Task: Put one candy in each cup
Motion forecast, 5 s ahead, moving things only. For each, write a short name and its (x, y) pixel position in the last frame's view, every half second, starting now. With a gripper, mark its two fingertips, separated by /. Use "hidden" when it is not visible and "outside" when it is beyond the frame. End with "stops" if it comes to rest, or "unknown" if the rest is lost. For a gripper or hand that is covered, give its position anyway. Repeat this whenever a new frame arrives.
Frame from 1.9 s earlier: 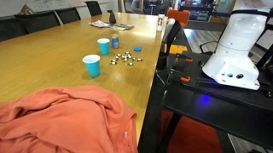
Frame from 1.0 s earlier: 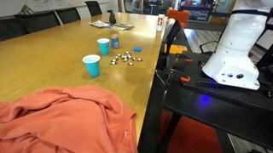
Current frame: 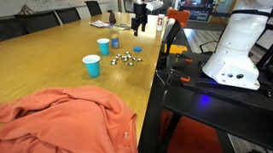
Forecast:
green and white wrapped candy: (131, 64) (131, 64) (131, 64) (131, 64) (131, 64) (129, 63) (127, 62) (114, 58) (102, 54) (92, 50) hidden
gripper: (142, 31)/(136, 35) (142, 32)/(136, 36) (140, 45)/(133, 50) (138, 56)/(131, 61) (135, 60)/(128, 64) (132, 63)/(129, 65) (127, 62)/(126, 62) (107, 44)/(106, 45) (95, 40)/(94, 41) (90, 51)/(89, 52) (90, 54)/(85, 57)

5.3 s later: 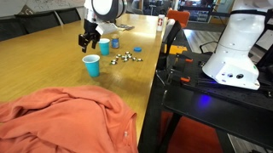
green and white wrapped candy: (113, 63) (113, 63) (113, 63) (113, 63) (113, 63) (113, 63) (113, 61) (111, 57) (109, 48) (106, 38) (103, 34)
gripper: (93, 48)/(84, 51) (114, 41)/(105, 44) (125, 45)/(117, 49) (122, 53)/(114, 57) (119, 56)/(110, 61) (117, 60)/(111, 64) (114, 62)/(112, 64) (111, 54)/(109, 55) (109, 35)/(107, 35) (109, 34)/(106, 35) (105, 34)/(103, 34)

